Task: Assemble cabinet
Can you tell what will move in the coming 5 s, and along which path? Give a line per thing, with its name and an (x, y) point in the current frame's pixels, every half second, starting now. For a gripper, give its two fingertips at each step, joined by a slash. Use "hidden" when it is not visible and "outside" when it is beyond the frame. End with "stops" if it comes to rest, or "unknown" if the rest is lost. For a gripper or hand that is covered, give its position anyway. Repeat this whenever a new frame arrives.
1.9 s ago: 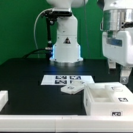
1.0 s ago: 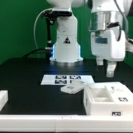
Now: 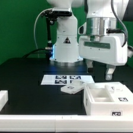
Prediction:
white cabinet door with handle: (74, 87) (74, 87) (74, 87) (74, 87) (74, 87) (74, 87) (70, 88) (67, 85) (67, 80) (68, 75) (70, 73)
gripper: (92, 73)/(107, 78) (88, 74)/(89, 80) (93, 76)/(85, 81) (90, 77)/(75, 82) (78, 81)/(64, 85) (74, 84)/(67, 86) (71, 85)/(70, 85) (64, 81)/(63, 81) (60, 80)/(59, 80) (66, 71)/(68, 72) (69, 71)/(70, 71)

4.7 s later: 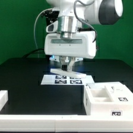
white cabinet door with handle: (68, 73) (72, 73) (76, 72) (83, 73) (85, 74) (90, 74) (88, 74) (81, 73) (73, 72) (85, 74) (95, 77)
gripper: (66, 70)/(67, 70) (78, 71)/(79, 71) (81, 70)/(83, 71) (89, 70)/(90, 70) (87, 72)/(87, 72) (99, 72)/(99, 71) (98, 72)/(98, 72) (89, 72)/(89, 71) (74, 69)/(73, 68) (93, 72)/(94, 71) (99, 73)/(99, 73)

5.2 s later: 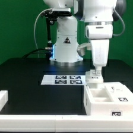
white cabinet door with handle: (94, 77) (94, 78) (94, 79) (94, 80) (95, 81) (95, 83) (97, 86) (99, 91) (99, 93) stops
gripper: (99, 74)/(99, 74) (92, 77)/(92, 77) (99, 75)/(99, 75) (98, 76)/(98, 76) (98, 78)/(97, 78) (100, 81)/(99, 80) (99, 82)/(99, 81) (104, 90)/(104, 89) (104, 91)/(104, 90) (105, 93)/(105, 92) (107, 96)/(103, 89)

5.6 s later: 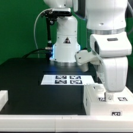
gripper: (108, 99)/(101, 84) (108, 99)/(101, 84) (103, 76)/(104, 68) (98, 76)/(108, 68) (94, 74)/(115, 71) (95, 74)/(120, 71) (96, 78)/(120, 75) (84, 86)/(110, 84) (86, 94)/(111, 92) (89, 97)/(114, 94) (95, 96)/(108, 95)

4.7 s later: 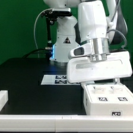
white cabinet door with handle: (100, 93) (99, 93) (101, 88) (102, 86) (103, 84) (102, 83) (103, 86) (103, 89) (102, 91) (102, 94) (102, 96)
white cabinet body: (109, 100) (108, 100) (109, 95) (110, 93) (111, 90) (110, 87) (110, 88) (110, 89) (108, 90) (107, 91) (106, 91)
gripper: (90, 97)/(112, 94) (97, 96)/(105, 95) (99, 87)/(106, 86) (101, 78)/(108, 77) (104, 67)/(112, 66) (102, 68)/(110, 67) (103, 62)/(111, 61) (107, 63)/(116, 61) (104, 63)/(120, 60) (98, 63)/(129, 58) (99, 54)/(129, 49)

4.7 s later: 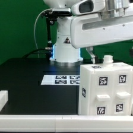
gripper: (99, 62)/(130, 57) (97, 52)/(126, 49) (93, 55)/(121, 52) (79, 52)/(105, 48) (77, 56)/(102, 51) (72, 64)/(94, 61) (72, 64)/(94, 61) (72, 63)/(86, 66) (71, 71)/(83, 74) (75, 73)/(84, 77) (82, 80)/(91, 86)

